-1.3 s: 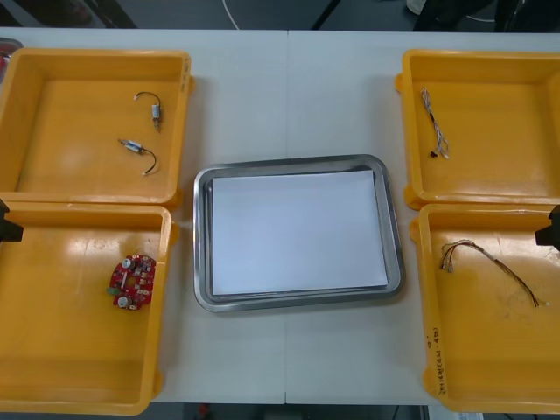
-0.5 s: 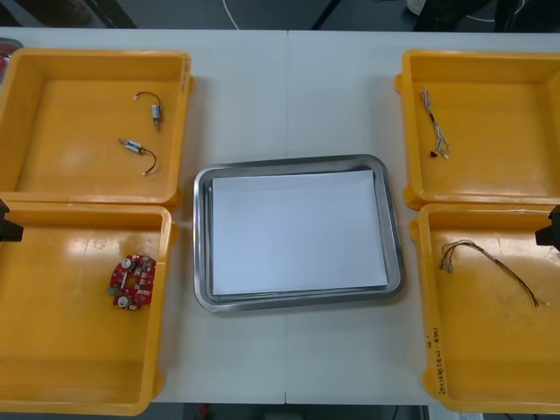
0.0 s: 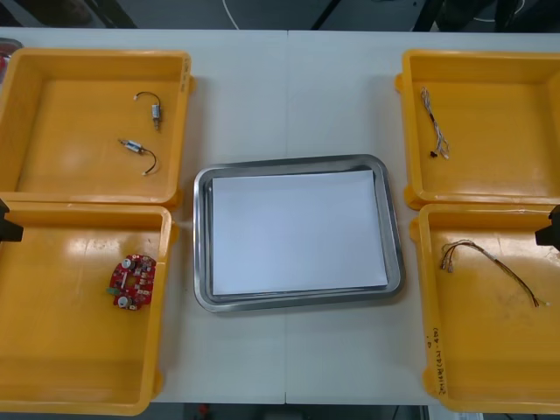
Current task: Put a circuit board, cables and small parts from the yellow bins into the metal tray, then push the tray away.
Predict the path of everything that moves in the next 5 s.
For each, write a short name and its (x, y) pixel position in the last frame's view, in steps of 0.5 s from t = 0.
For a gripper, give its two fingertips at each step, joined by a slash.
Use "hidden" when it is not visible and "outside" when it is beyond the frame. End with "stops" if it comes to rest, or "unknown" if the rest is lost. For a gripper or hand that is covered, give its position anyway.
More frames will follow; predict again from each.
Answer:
robot's left gripper: (17, 236)/outside (17, 236)/outside (17, 236)/outside (17, 236)/outside (17, 236)/outside (17, 236)/outside (17, 236)/outside (22, 238)/outside (27, 251)/outside (49, 261)/(14, 269) (85, 271)/(54, 281)
robot's right gripper: (537, 240)/outside (537, 240)/outside (537, 240)/outside (537, 240)/outside (537, 240)/outside (537, 240)/outside (537, 240)/outside (539, 251)/outside (525, 244)/(557, 244) (509, 257)/(538, 250) (491, 262)/(517, 253)

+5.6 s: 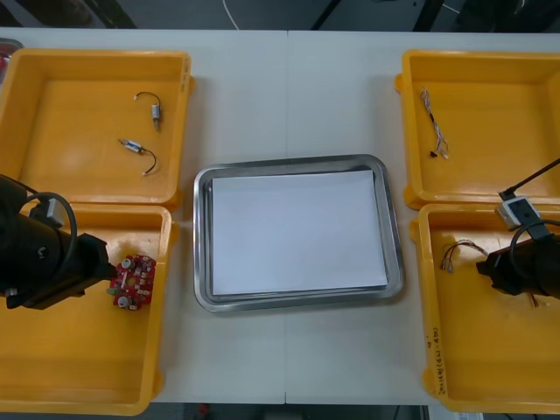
red circuit board: (132, 282) (132, 282) (132, 282) (132, 282) (131, 283) (131, 282) (108, 271) (106, 235) (149, 226) (204, 245) (242, 252)
long multicolored cable: (490, 262) (490, 262) (490, 262) (489, 262) (487, 267) (515, 267) (534, 249) (544, 233) (547, 227) (543, 222) (539, 221)
robot's left gripper: (113, 276)/(84, 291) (121, 289)/(93, 303) (130, 296)/(102, 308) (139, 299)/(112, 311) (134, 300)/(119, 306) (129, 301)/(121, 305) (99, 289)/(91, 294) (90, 262)/(81, 265) (147, 233)/(137, 234) (193, 262)/(184, 261) (229, 267)/(220, 265)
robot's right gripper: (478, 267)/(502, 258) (477, 272)/(500, 263) (476, 264)/(500, 255) (486, 261)/(489, 259) (488, 261)/(489, 261) (520, 267)/(521, 267) (549, 256)/(550, 256) (551, 235)/(552, 235) outside (558, 220)/(558, 220) (552, 222)/(553, 221)

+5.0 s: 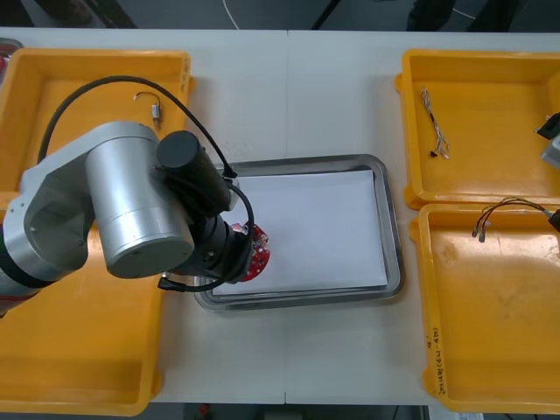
red circuit board: (242, 252) (247, 259) (246, 263) stops
long multicolored cable: (539, 221) (536, 220) (536, 220) (533, 221) (506, 222) (446, 228) (400, 235) (366, 243) (352, 250) (338, 257) (329, 261)
robot's left gripper: (229, 267)/(220, 265) (237, 273)/(229, 271) (237, 278)/(229, 276) (247, 277)/(220, 271) (223, 228)/(192, 229) (161, 183)/(129, 190) (128, 153)/(100, 165) (118, 131)/(91, 144) (137, 123)/(114, 138) (146, 134)/(125, 149) (148, 143)/(127, 157)
robot's right gripper: (552, 222)/(553, 221) (550, 220)/(551, 220) (550, 219)/(551, 219) (547, 221)/(547, 221) (514, 218)/(514, 217) (445, 221)/(446, 220) (379, 228)/(379, 228) (354, 226)/(354, 225) (323, 242)/(323, 242) (318, 250)/(318, 250) (318, 260)/(317, 245)

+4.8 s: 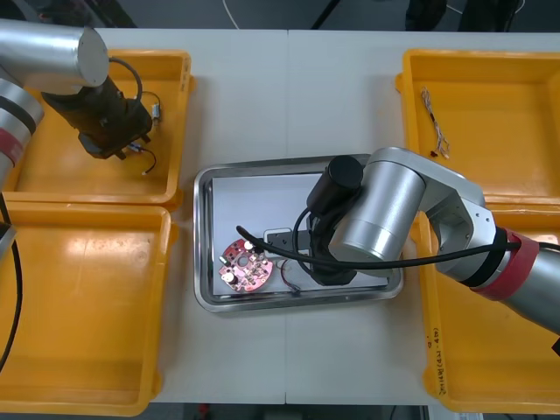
small silver solenoid with wire: (138, 151) (135, 150) (127, 145) (114, 129) (129, 111) (170, 141) (195, 172) (215, 199) (221, 208) (226, 213) (227, 213)
robot's left gripper: (148, 143)/(127, 157) (140, 147)/(134, 151) (140, 146)/(133, 151) (121, 127)/(113, 132) (136, 106)/(126, 110) (181, 138)/(171, 142) (217, 176)/(207, 178) (226, 196)/(217, 198) (231, 205)/(223, 206) (241, 205)/(214, 210) (240, 206)/(213, 210)
robot's right gripper: (317, 254)/(317, 254) (319, 264)/(317, 236) (333, 249)/(331, 219) (370, 203)/(374, 171) (419, 148)/(432, 115) (483, 117)/(507, 89) (502, 131)/(529, 113) (485, 116)/(512, 104) (462, 108)/(489, 101) (441, 112)/(466, 108) (428, 130)/(452, 127)

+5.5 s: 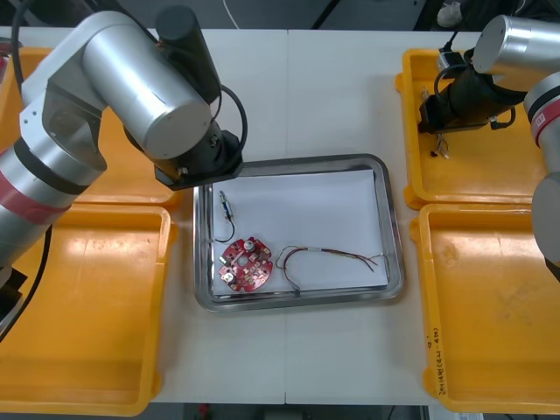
bundled white cable: (436, 125) (436, 125) (435, 129) (447, 127) (478, 102) (476, 88) (417, 125) (357, 176) (329, 197) (322, 208) (326, 207)
robot's left gripper: (230, 177)/(201, 183) (177, 147)/(146, 152) (152, 116)/(123, 124) (144, 99)/(117, 106) (140, 97)/(116, 107) (155, 103)/(132, 112) (169, 110)/(147, 119) (169, 112)/(147, 120) (161, 115)/(155, 118) (162, 114)/(156, 117) (152, 114)/(146, 117)
robot's right gripper: (420, 132)/(443, 129) (420, 132)/(443, 130) (431, 130)/(431, 130) (443, 132)/(443, 132) (485, 100)/(486, 100) (486, 83)/(486, 83) (413, 122)/(413, 122) (370, 185)/(370, 184) (336, 194)/(336, 194) (325, 208)/(325, 207) (330, 211)/(329, 197)

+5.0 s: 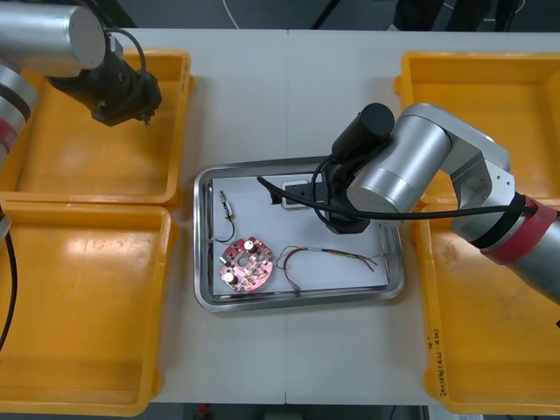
small silver solenoid with wire: (144, 107) (138, 98) (132, 88) (158, 98) (205, 139) (226, 170) hidden hidden hidden hidden (240, 199)
robot's left gripper: (152, 114)/(146, 117) (138, 104)/(131, 107) (143, 98)/(135, 99) (167, 104)/(158, 106) (212, 144)/(204, 145) (237, 184)/(229, 185) (249, 204)/(241, 204) (252, 202)/(242, 203) (263, 200)/(236, 203) (260, 188)/(232, 193) (209, 154)/(179, 165)
robot's right gripper: (330, 211)/(329, 197) (335, 219)/(333, 192) (384, 211)/(385, 181) (441, 189)/(463, 164) (519, 226)/(553, 217) (537, 253)/outside (536, 256)/outside stops

